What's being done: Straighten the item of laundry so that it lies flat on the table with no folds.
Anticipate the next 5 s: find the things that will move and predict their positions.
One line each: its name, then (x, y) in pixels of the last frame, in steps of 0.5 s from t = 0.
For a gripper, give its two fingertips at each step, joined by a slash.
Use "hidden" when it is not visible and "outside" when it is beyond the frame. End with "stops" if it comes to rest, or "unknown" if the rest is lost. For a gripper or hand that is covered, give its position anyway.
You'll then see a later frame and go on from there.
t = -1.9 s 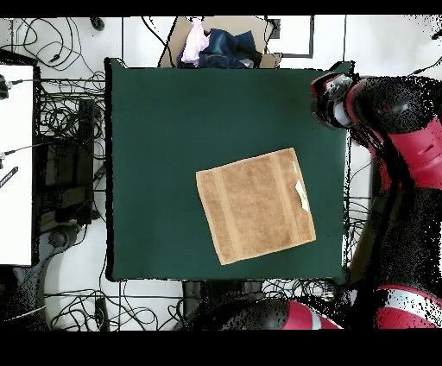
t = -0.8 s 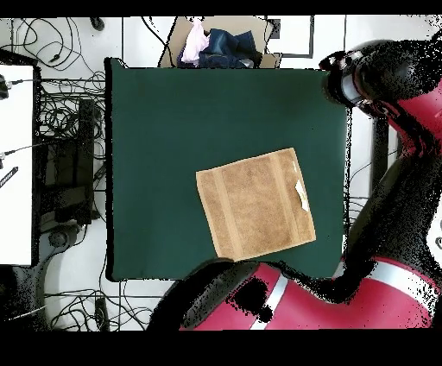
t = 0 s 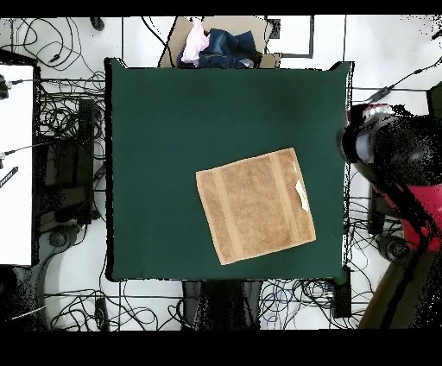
gripper: (367, 123)/(367, 123) (364, 147)/(364, 147) (363, 142)/(363, 142) (349, 138)/(349, 138) (344, 138)/(344, 138) (345, 138)/(345, 138) (347, 138)/(347, 138) (348, 137)/(348, 137) (340, 144)/(340, 144) (331, 147)/(331, 147) (319, 153)/(319, 153)

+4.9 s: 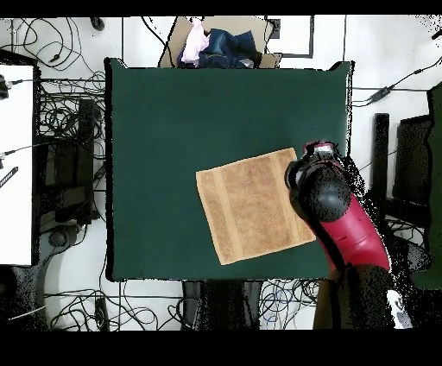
gripper: (323, 152)/(323, 152) (292, 145)/(292, 145) (287, 126)/(287, 126) (341, 130)/(341, 130) (353, 141)/(353, 141) (344, 136)/(344, 136) (338, 133)/(338, 133) (336, 135)/(336, 135) (337, 135)/(337, 135) (340, 134)/(340, 134) (348, 121)/(348, 121)

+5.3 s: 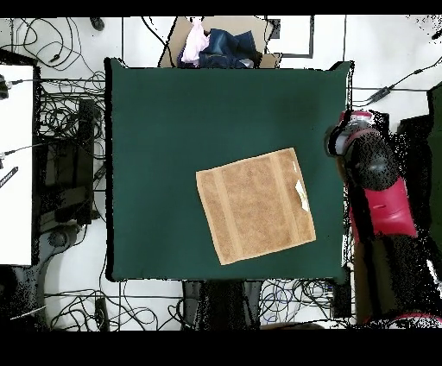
gripper: (350, 120)/(350, 120) (329, 113)/(329, 113) (319, 116)/(319, 116) (327, 124)/(327, 124) (329, 125)/(329, 125) (326, 136)/(326, 136) (332, 154)/(332, 154) (340, 175)/(340, 175) (342, 184)/(342, 184) (336, 180)/(336, 180) (323, 161)/(323, 161)

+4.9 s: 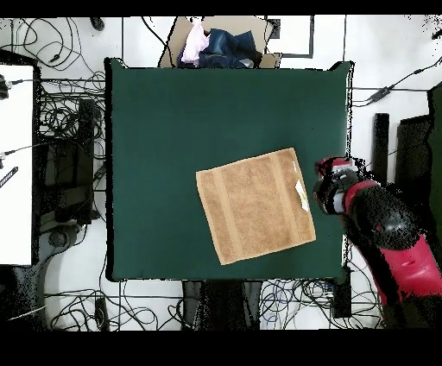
gripper: (323, 161)/(323, 161) (354, 141)/(354, 141) (385, 137)/(385, 137) (392, 138)/(392, 138) (385, 151)/(385, 151) (385, 169)/(385, 169) (398, 168)/(398, 168) (402, 159)/(402, 159) (404, 149)/(404, 149) (401, 147)/(401, 147) (402, 144)/(402, 144)

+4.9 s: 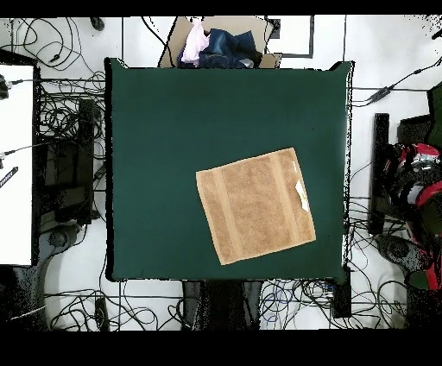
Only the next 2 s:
gripper: (402, 144)/(402, 144) (407, 146)/(407, 146) (409, 146)/(409, 146) (404, 139)/(404, 139) (395, 126)/(395, 126)

